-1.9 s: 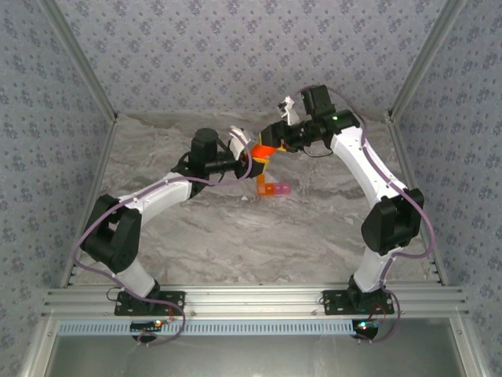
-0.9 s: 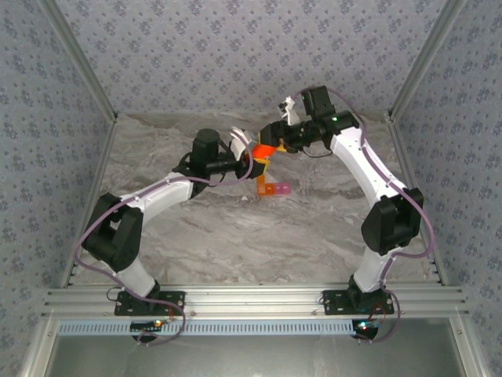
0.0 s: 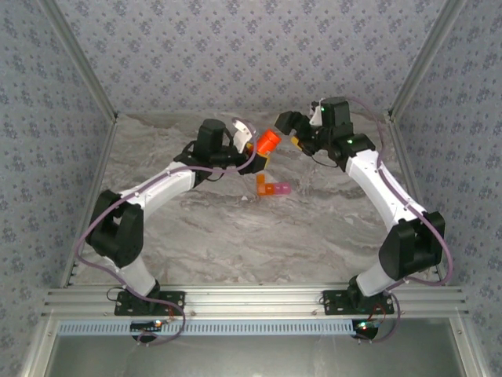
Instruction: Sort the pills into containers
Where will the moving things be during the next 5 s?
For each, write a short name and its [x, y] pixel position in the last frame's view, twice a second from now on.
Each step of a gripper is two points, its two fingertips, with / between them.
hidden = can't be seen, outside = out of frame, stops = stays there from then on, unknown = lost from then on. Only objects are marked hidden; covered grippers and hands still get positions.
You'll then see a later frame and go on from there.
robot's right gripper: [276, 124]/[291, 139] [268, 127]/[282, 140] [266, 131]/[278, 141] [267, 131]/[275, 135] [267, 122]/[279, 129] [278, 118]/[292, 132] [264, 127]/[278, 139] [265, 130]/[273, 136] [266, 127]/[274, 132] [287, 116]/[307, 124] [311, 129]/[338, 138]

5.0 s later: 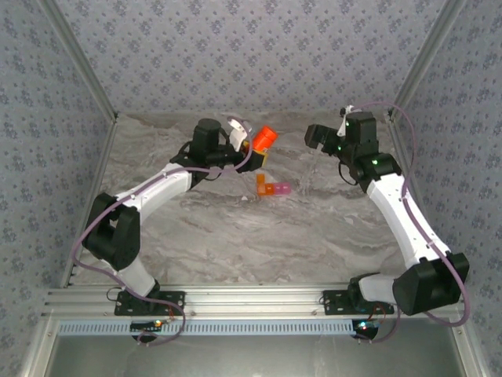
robot's right gripper: [311, 132]/[339, 139] [299, 130]/[316, 140] [273, 129]/[286, 141] [267, 132]/[278, 141] [270, 131]/[276, 136] [279, 121]/[289, 128] [280, 124]/[292, 137] [267, 127]/[278, 139] [269, 130]/[276, 137] [269, 125]/[277, 130] [281, 120]/[292, 133]

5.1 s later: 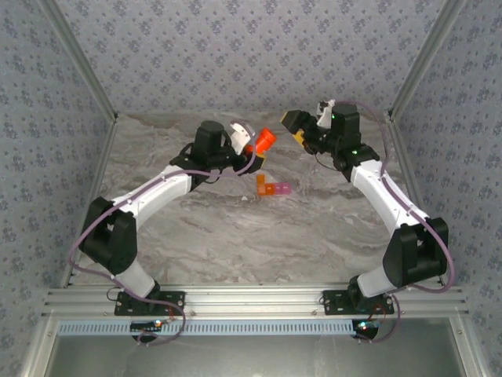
robot's right gripper: [282, 120]/[293, 134] [272, 125]/[283, 140] [266, 130]/[277, 142] [267, 132]/[274, 140] [269, 130]/[274, 133] [273, 122]/[283, 132] [280, 124]/[291, 140] [271, 129]/[282, 144] [269, 132]/[278, 144] [269, 134]/[277, 144] [269, 134]/[276, 140]

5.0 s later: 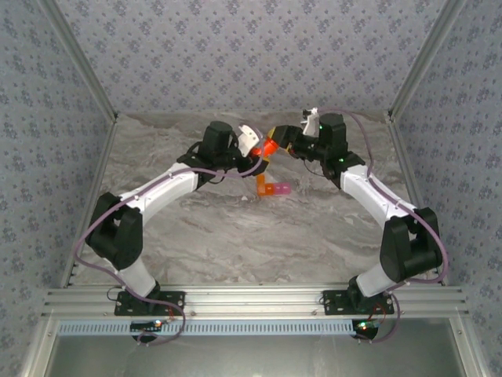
orange pill bottle: [260, 151] [258, 150] [260, 149] [261, 150] [260, 150] [258, 151] [257, 151] [253, 150] [250, 149] [246, 151] [242, 155]
orange bottle cap: [273, 142] [270, 138] [272, 138] [274, 140] [273, 139] [272, 138] [273, 138] [295, 153] [317, 167] [323, 181] [323, 193]
robot's left gripper: [260, 151]/[269, 161] [260, 150]/[268, 159] [258, 149]/[267, 159] [258, 151]/[267, 161] [259, 151]/[268, 161] [262, 150]/[268, 159] [263, 152]/[268, 160] [262, 154]/[267, 161] [253, 151]/[261, 159] [247, 155]/[256, 161] [241, 158]/[251, 164]
robot's right gripper: [269, 134]/[276, 140] [267, 128]/[275, 133] [276, 122]/[288, 134] [271, 127]/[283, 140] [269, 131]/[276, 139] [271, 128]/[276, 132] [271, 129]/[275, 131] [287, 124]/[293, 126] [313, 157]/[323, 162] [321, 176]/[332, 180] [319, 185]/[334, 192]

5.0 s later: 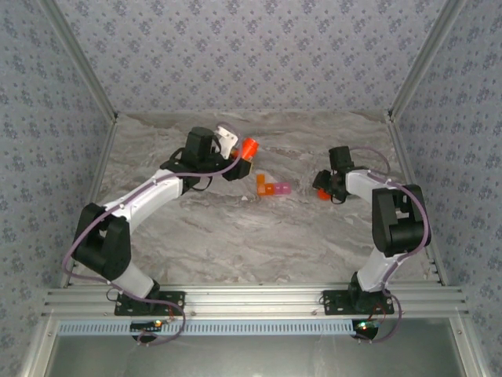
orange pill bottle: [242, 154] [242, 164] [241, 176] [240, 183] [241, 186] [244, 190] [245, 192] [247, 192] stops
robot's left gripper: [241, 159]/[251, 165] [241, 170]/[251, 177] [238, 179]/[248, 185] [235, 190]/[245, 196] [238, 190]/[247, 197] [240, 195]/[249, 202] stops
robot's right gripper: [319, 185]/[333, 192] [311, 172]/[327, 180] [296, 176]/[303, 180] [286, 181]/[292, 184] [283, 180]/[292, 184] [292, 179]/[300, 183] [287, 182]/[294, 185] [284, 183]/[291, 185] stops

